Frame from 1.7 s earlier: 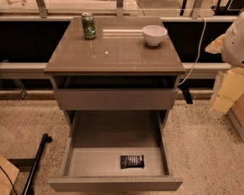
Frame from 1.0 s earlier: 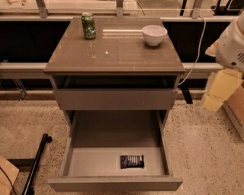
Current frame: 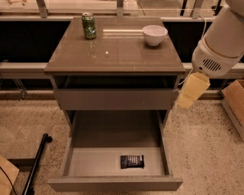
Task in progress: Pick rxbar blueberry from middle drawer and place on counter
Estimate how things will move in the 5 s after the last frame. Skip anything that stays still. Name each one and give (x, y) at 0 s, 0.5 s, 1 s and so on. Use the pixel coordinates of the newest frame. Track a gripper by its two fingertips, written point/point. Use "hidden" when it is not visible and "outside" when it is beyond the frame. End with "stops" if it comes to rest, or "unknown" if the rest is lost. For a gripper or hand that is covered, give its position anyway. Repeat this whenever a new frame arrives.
robot gripper: (180, 110)/(198, 61) (157, 115)/(180, 78) (135, 119)/(162, 96) (126, 122)/(161, 107) (123, 122)/(160, 110) (119, 119)/(157, 117) (118, 121)/(155, 125) (117, 123)/(154, 130) (115, 126)/(152, 132) (113, 132)/(150, 136) (114, 138)/(150, 143)

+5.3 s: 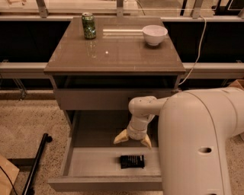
dark blue rxbar packet: (132, 161) (132, 161) (132, 161) (132, 161) (132, 161) (133, 162) (133, 162) (131, 161) (123, 160) (125, 159) (127, 159)
robot gripper: (115, 143)/(150, 148) (114, 145)/(148, 152) (114, 147)/(147, 156) (114, 150)/(146, 161) (115, 153)/(148, 168) (120, 162)/(147, 169) (125, 163)/(145, 168) (127, 163)/(140, 168) (130, 163)/(133, 165) (132, 159)/(135, 161) (134, 156)/(136, 158)

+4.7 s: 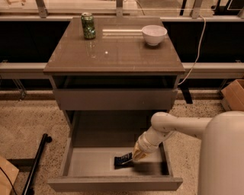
dark blue rxbar packet: (125, 159) (128, 158) (131, 158) (134, 157) (136, 155) (143, 148) (156, 137) (171, 122) (181, 106) (184, 82) (178, 71)
robot gripper: (133, 158)/(135, 160) (134, 155)/(137, 157) (136, 153)/(138, 155) (137, 151)/(139, 153) (138, 148)/(140, 150) (146, 142)/(148, 143) (158, 129)/(161, 131) (171, 113)/(174, 115) (180, 95)/(184, 97) (184, 69)/(188, 71) (178, 53)/(182, 55)

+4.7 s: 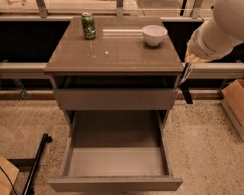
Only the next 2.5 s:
dark blue rxbar packet: (185, 74) (175, 70) (164, 66) (157, 64) (157, 66) (158, 68)
robot gripper: (186, 61)/(189, 63) (175, 49)/(178, 51) (164, 37)/(167, 39) (155, 29)/(159, 31) (151, 30)/(155, 32) (147, 31)/(150, 33)

